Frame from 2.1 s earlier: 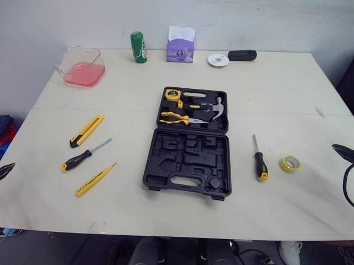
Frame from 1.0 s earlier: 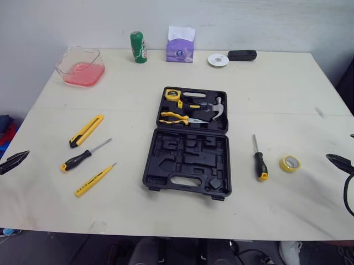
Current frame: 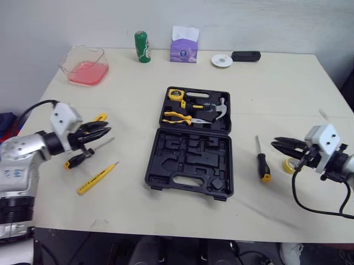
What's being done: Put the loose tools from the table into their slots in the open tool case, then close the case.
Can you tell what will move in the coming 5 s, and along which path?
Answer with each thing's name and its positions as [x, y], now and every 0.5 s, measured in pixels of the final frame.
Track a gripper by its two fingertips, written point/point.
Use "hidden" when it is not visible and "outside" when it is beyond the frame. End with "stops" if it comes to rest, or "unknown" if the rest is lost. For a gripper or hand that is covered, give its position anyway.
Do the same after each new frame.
black plastic tool case: [194, 142] [194, 142] [194, 142] [194, 142] [195, 145] [194, 158] [192, 168] [192, 171] [191, 172] [190, 172] [188, 172]
left gripper: [108, 123]/[111, 128] [129, 126]/[131, 130] [149, 129]/[150, 131] [159, 128]/[160, 130] [161, 131]/[161, 133] [158, 142]/[159, 145] [156, 150]/[156, 153] [152, 154]/[152, 157] [122, 147]/[125, 155] outside outside
right gripper: [274, 139]/[270, 143] [257, 137]/[255, 141] [241, 135]/[239, 138] [234, 137]/[232, 140] [233, 139]/[232, 142] [231, 149]/[230, 151] [229, 157]/[228, 160] [228, 159]/[228, 162] [262, 148]/[257, 157] outside outside

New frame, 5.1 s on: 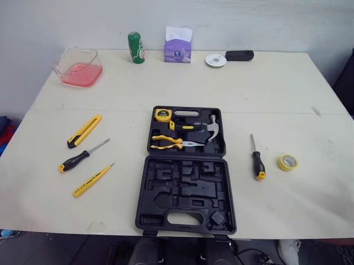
black and yellow flathead screwdriver: [83, 156] [83, 156] [83, 156] [83, 155] [84, 155] [85, 154] [85, 154] [97, 155] [124, 158] [152, 160] [179, 162]
black and yellow Phillips screwdriver: [257, 159] [258, 160] [259, 160] [259, 160] [259, 160] [260, 161] [262, 161] [262, 161] [264, 162] [265, 163] [266, 163]
yellow voltage tester pen: [93, 181] [94, 180] [94, 180] [94, 180] [95, 179] [95, 179] [95, 179] [96, 179] [97, 178] [99, 177] [100, 176]
left gripper: outside [0, 160]/[7, 178] [24, 158]/[32, 176] [64, 155]/[74, 172] [80, 147]/[88, 166] [78, 152]/[87, 170] [77, 155]/[85, 168] [88, 159]/[92, 166] [116, 159]/[118, 166] [145, 159]/[145, 165] [173, 159]/[172, 165]
right gripper: outside [327, 113]/[301, 133] [289, 119]/[271, 146] [225, 129]/[221, 168] [220, 139]/[216, 176] [218, 139]/[215, 176] [217, 140]/[214, 176] [220, 142]/[217, 177] [228, 146]/[224, 181] [235, 151]/[230, 184] [242, 155]/[237, 188]

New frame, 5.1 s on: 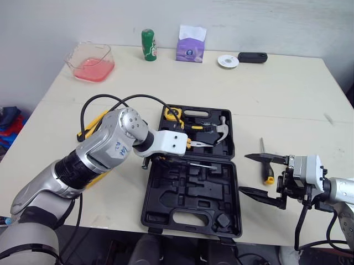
black and yellow flathead screwdriver: [185, 163] [185, 163] [183, 162] [182, 162] [181, 162] [181, 162] [181, 164] [181, 166] [180, 166] [179, 165] [176, 165]
left gripper: [179, 160]/[178, 165] [179, 160]/[178, 165] [182, 157]/[180, 166] [184, 156]/[183, 162] [187, 155]/[186, 157] [186, 159]/[185, 161] [185, 161]/[184, 164] [185, 164]/[184, 167] [171, 138]/[169, 141] [64, 134]/[85, 152] [55, 132]/[77, 149]
right gripper: [244, 156]/[238, 188] [246, 154]/[238, 185] [245, 152]/[238, 184] [246, 150]/[238, 181] [247, 147]/[238, 178] [247, 144]/[237, 175] [246, 145]/[237, 175] [243, 146]/[233, 176] [262, 139]/[247, 166] [335, 132]/[306, 153] outside

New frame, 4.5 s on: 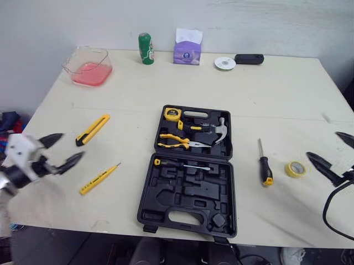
black and yellow Phillips screwdriver: [265, 165] [262, 163] [259, 161] [260, 161] [263, 163] [265, 163] [265, 162] [264, 161] [262, 142] [225, 149] [202, 166]
left gripper: [64, 134]/[85, 152] [55, 132]/[77, 149] [46, 131]/[70, 146] [84, 129]/[101, 150] [147, 130]/[153, 161] [171, 144]/[171, 180] [178, 150]/[175, 188] [177, 151]/[175, 188] [177, 147]/[176, 184] [161, 151]/[160, 186] [148, 158]/[149, 191]
right gripper: [335, 132]/[306, 153] outside outside outside [285, 161]/[259, 169] [282, 165]/[255, 171] [276, 167]/[251, 171] [270, 168]/[257, 172] [268, 150]/[258, 154] [236, 151]/[231, 162] [215, 162]/[213, 173]

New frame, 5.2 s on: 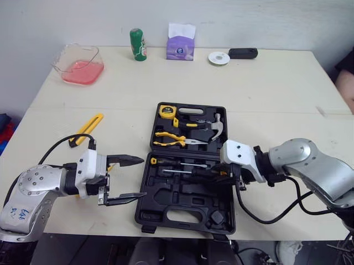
left gripper: [144, 161]/[147, 193] [143, 158]/[147, 190] [143, 158]/[147, 191] [144, 158]/[148, 191] [144, 159]/[148, 191] [143, 160]/[147, 192] [143, 162]/[147, 193] [144, 161]/[149, 193] [144, 161]/[148, 193] [143, 161]/[148, 192] [125, 152]/[134, 181]
right gripper: [211, 167]/[210, 176] [209, 167]/[207, 176] [206, 160]/[206, 177] [204, 153]/[205, 178] [201, 151]/[202, 179] [196, 167]/[196, 177] [194, 173]/[194, 176] [193, 173]/[193, 176] [191, 173]/[191, 177] [189, 173]/[189, 176] [213, 160]/[212, 166]

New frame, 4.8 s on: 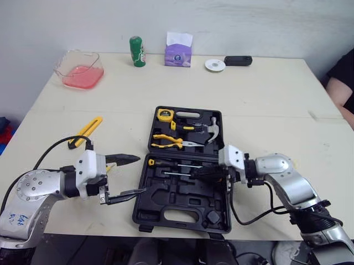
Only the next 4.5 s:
black plastic tool case: [184, 170] [183, 170] [183, 170] [180, 169] [178, 170] [177, 171] [177, 171] [180, 170] stops
black and yellow flathead screwdriver: [173, 165] [171, 165] [171, 165] [169, 165] [166, 165] [165, 166] [165, 166] [168, 165] stops
yellow voltage tester pen: [93, 183] [91, 184] [90, 184] [87, 185] [84, 189] [84, 189] [84, 189] [88, 187] [90, 185] [115, 166]
left gripper: [141, 158]/[147, 189] [103, 143]/[115, 169] [29, 169]/[38, 187] [0, 173]/[4, 188] [0, 172]/[16, 187] [43, 177]/[58, 197] [72, 181]/[85, 201] [83, 182]/[91, 194] [87, 183]/[92, 190] [113, 162]/[116, 172]
right gripper: [191, 171]/[191, 174] [246, 144]/[244, 152] outside outside [330, 136]/[303, 150] [266, 141]/[256, 171] [225, 148]/[226, 186] [219, 154]/[222, 193] [220, 158]/[222, 195] [233, 155]/[233, 190]

